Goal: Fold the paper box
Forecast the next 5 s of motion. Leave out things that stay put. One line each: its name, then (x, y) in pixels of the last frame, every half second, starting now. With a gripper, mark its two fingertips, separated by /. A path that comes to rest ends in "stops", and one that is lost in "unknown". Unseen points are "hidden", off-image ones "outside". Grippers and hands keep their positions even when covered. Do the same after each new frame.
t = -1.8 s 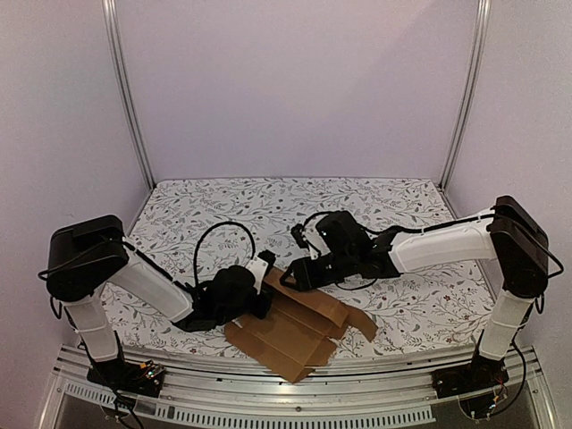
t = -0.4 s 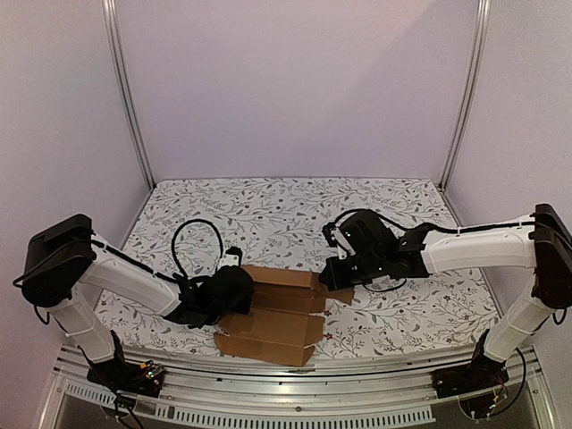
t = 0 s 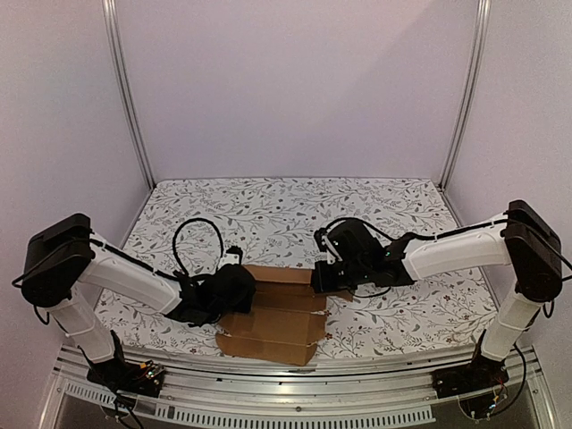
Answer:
brown cardboard box: (277, 313) (280, 307) (284, 296) (287, 284) (288, 269) (287, 252) (284, 248) (280, 254) (275, 267) (274, 269) (269, 266)
robot's left gripper: (241, 287)/(242, 288) (246, 290)/(247, 290) (258, 281)/(259, 281) (254, 280)/(255, 280) (257, 279)/(258, 279) (266, 272)/(267, 271) (265, 268)/(266, 267) (259, 266)/(260, 265) (252, 261)/(252, 260) (251, 258)/(252, 257) (243, 249)/(243, 248)
robot's right gripper: (309, 281)/(309, 281) (302, 275)/(302, 275) (304, 258)/(304, 258) (326, 242)/(326, 242) (342, 256)/(342, 256) (325, 240)/(325, 240) (312, 231)/(313, 231) (306, 235)/(307, 235) (305, 249)/(305, 249) (309, 251)/(309, 251) (321, 250)/(326, 246)

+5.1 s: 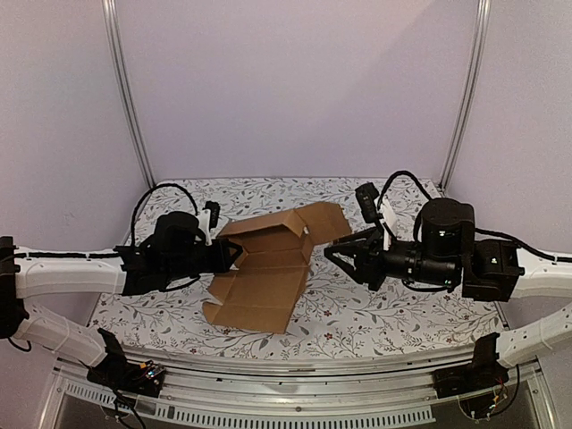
brown cardboard box: (268, 265) (261, 276) (261, 279) (260, 281) (255, 280) (253, 279) (250, 274) (246, 268) stops
robot's left gripper: (239, 249)/(240, 249) (231, 250)/(232, 250) (238, 246)/(239, 246) (242, 246)/(243, 246) (239, 242)/(239, 242) (234, 242)/(235, 242) (226, 237)/(227, 238) (215, 237)/(216, 237) (209, 236)/(210, 235) (208, 239)/(209, 239) (214, 240)/(215, 240)
robot's right gripper: (325, 253)/(333, 245) (348, 249)/(365, 230) (348, 261)/(362, 241) (329, 273)/(340, 253) (312, 266)/(323, 248) (309, 270)/(319, 252) (318, 291)/(328, 271) (300, 277)/(314, 265) (295, 270)/(311, 264) (299, 275)/(309, 270) (295, 274)/(301, 272)

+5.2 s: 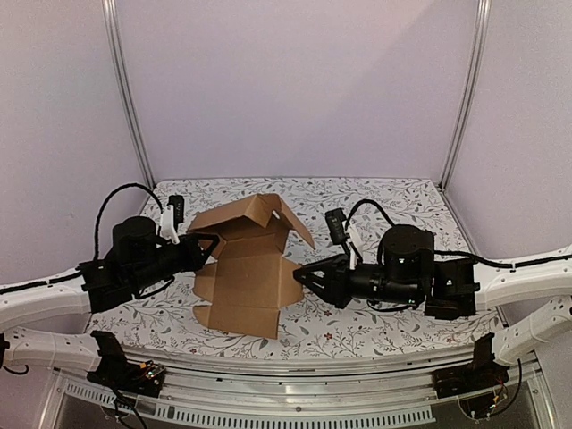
brown cardboard box: (247, 264) (246, 268) (246, 280) (246, 287) (242, 289) (240, 284) (239, 280) stops
robot's left gripper: (217, 240)/(218, 240) (216, 242)/(217, 242) (217, 245)/(218, 245) (221, 249)/(222, 249) (221, 250)/(222, 250) (217, 249)/(218, 249) (212, 249)/(213, 249) (211, 252)/(212, 252) (207, 255)/(208, 255) (208, 259)/(209, 259) (207, 261)/(214, 259)
robot's right gripper: (295, 274)/(300, 270) (318, 270)/(332, 258) (335, 249)/(347, 230) (306, 274)/(315, 249) (288, 280)/(298, 256) (275, 263)/(292, 241) (267, 261)/(286, 241) (264, 246)/(283, 231) (265, 237)/(275, 231) (269, 232)/(271, 232) (268, 232)/(269, 232)

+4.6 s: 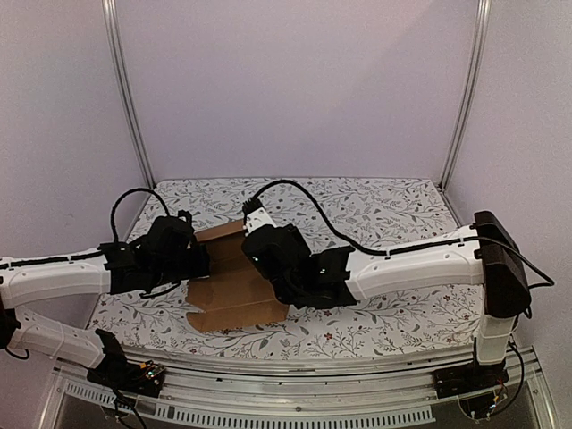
brown cardboard box: (236, 278) (237, 279) (239, 281) (261, 294) (269, 299) (265, 312) (264, 317) stops
robot's left gripper: (207, 259)/(209, 259) (206, 261)/(216, 259) (200, 260)/(222, 256) (183, 261)/(207, 258) (190, 251)/(214, 252) (224, 247)/(239, 249) (246, 255)/(246, 255) (253, 263)/(253, 263) (255, 266)/(255, 266) (256, 267)/(257, 267) (263, 266)/(263, 266)
robot's right gripper: (269, 232)/(270, 231) (268, 232)/(269, 232) (266, 232)/(267, 231) (277, 244)/(278, 243) (277, 253)/(277, 252) (262, 264)/(263, 263) (262, 271)/(263, 270) (262, 271)/(265, 268) (265, 282)/(272, 273) (269, 282)/(274, 275) (271, 278)/(272, 277)

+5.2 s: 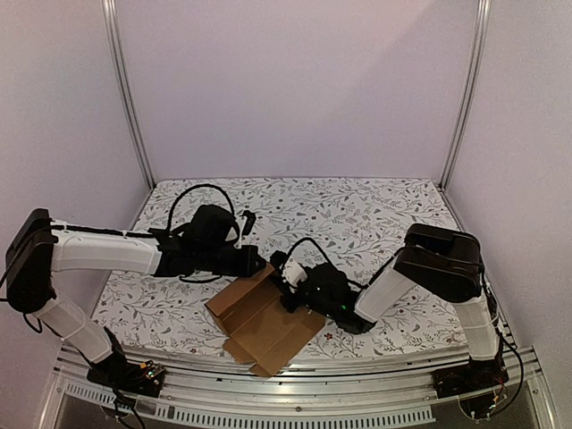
robot's left gripper: (264, 265)/(265, 265) (267, 266)/(267, 266) (270, 267)/(271, 267) (270, 267)/(271, 267) (270, 267)/(271, 267) (260, 267)/(266, 267) (240, 265)/(247, 265) (233, 266)/(241, 267) (231, 265)/(239, 266) (231, 262)/(242, 264) (231, 259)/(248, 263)
robot's right gripper: (270, 277)/(271, 276) (268, 278)/(270, 277) (267, 276)/(271, 273) (268, 273)/(270, 272) (266, 270)/(267, 270) (265, 271)/(266, 270) (262, 279)/(270, 272) (264, 284)/(276, 273) (275, 284)/(291, 269) (290, 296)/(311, 275) (318, 303)/(347, 281)

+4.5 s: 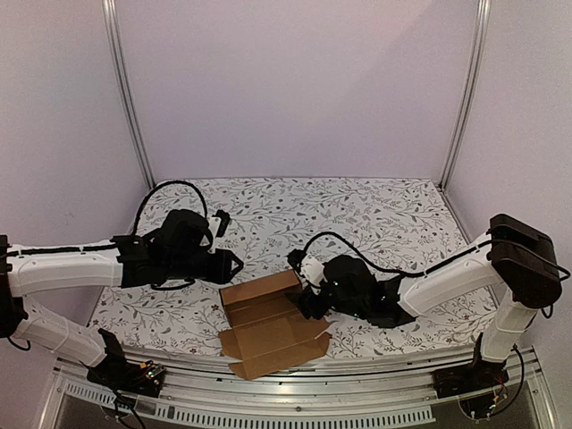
brown cardboard box: (272, 324) (271, 324) (270, 324) (270, 324) (269, 325) (270, 327) (294, 295) (317, 262) (330, 251) (331, 248) (326, 247)
robot's left gripper: (231, 263)/(242, 265) (231, 258)/(247, 262) (231, 260)/(247, 263) (224, 260)/(241, 264) (219, 261)/(236, 264) (216, 258)/(233, 262) (207, 251)/(224, 254) (199, 248)/(216, 251) stops
robot's right gripper: (287, 295)/(306, 274) (318, 298)/(347, 274) (328, 336)/(345, 326) (323, 341)/(335, 336) (320, 341)/(327, 339) (321, 334)/(321, 334) (334, 272)/(334, 272) (351, 231)/(351, 231) (359, 200)/(359, 200) (329, 224)/(329, 224) (315, 240)/(309, 233)

